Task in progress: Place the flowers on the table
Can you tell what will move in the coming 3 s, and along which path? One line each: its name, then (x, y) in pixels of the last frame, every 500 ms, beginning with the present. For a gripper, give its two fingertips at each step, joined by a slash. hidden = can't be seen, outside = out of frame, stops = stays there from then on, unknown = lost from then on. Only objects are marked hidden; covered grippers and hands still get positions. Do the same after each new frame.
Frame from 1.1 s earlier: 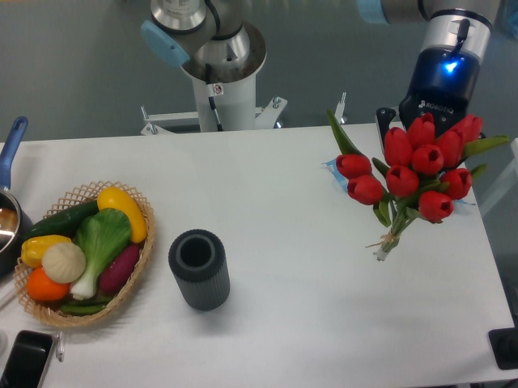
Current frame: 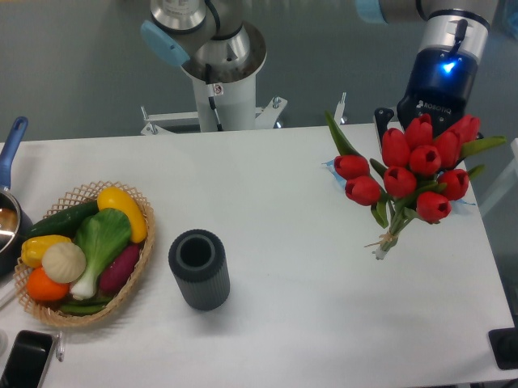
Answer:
red tulip bouquet: (410, 176) (408, 185) (392, 225) (350, 264) (323, 286) (314, 301) (322, 315)
gripper: (416, 198)/(391, 191) (425, 195)/(401, 190) (413, 220)/(390, 217) (375, 251)/(357, 246) (345, 276)/(329, 268) (326, 291)/(312, 283) (363, 294)/(319, 274)

